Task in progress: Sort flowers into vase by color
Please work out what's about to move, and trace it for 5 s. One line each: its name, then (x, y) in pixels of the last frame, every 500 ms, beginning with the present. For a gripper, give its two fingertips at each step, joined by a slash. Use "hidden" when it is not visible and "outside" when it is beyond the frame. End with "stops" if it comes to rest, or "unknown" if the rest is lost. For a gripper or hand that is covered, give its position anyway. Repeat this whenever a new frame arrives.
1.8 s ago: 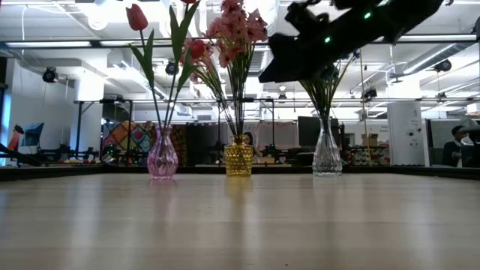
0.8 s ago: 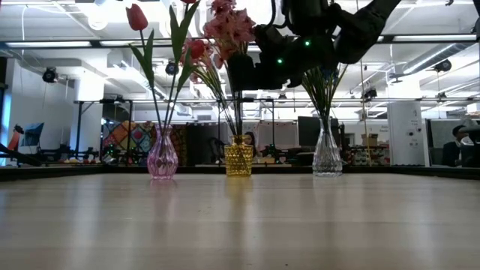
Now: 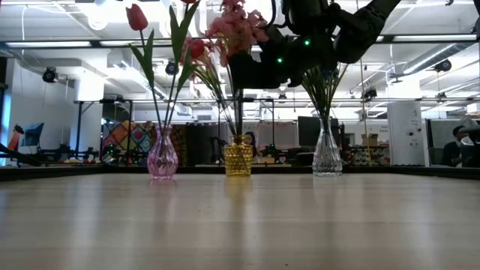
robot's right gripper: (241, 86)/(242, 86) (241, 86)/(243, 86) (243, 92)/(244, 92) (245, 97)/(246, 97) (243, 96)/(249, 96) (242, 88)/(254, 87) (251, 94)/(264, 94) (287, 75)/(293, 77) (319, 9)/(315, 19) outside outside

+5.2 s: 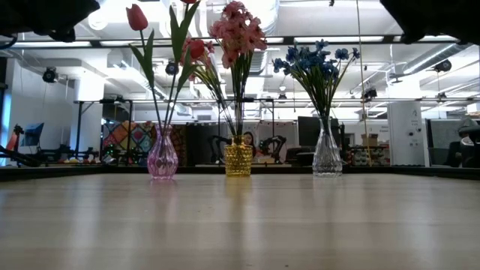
robot's left gripper: (95, 2)/(94, 2) (100, 23)/(100, 23) (101, 28)/(101, 28) stops
robot's right gripper: outside outside/(390, 4) (393, 17)/(380, 31) stops

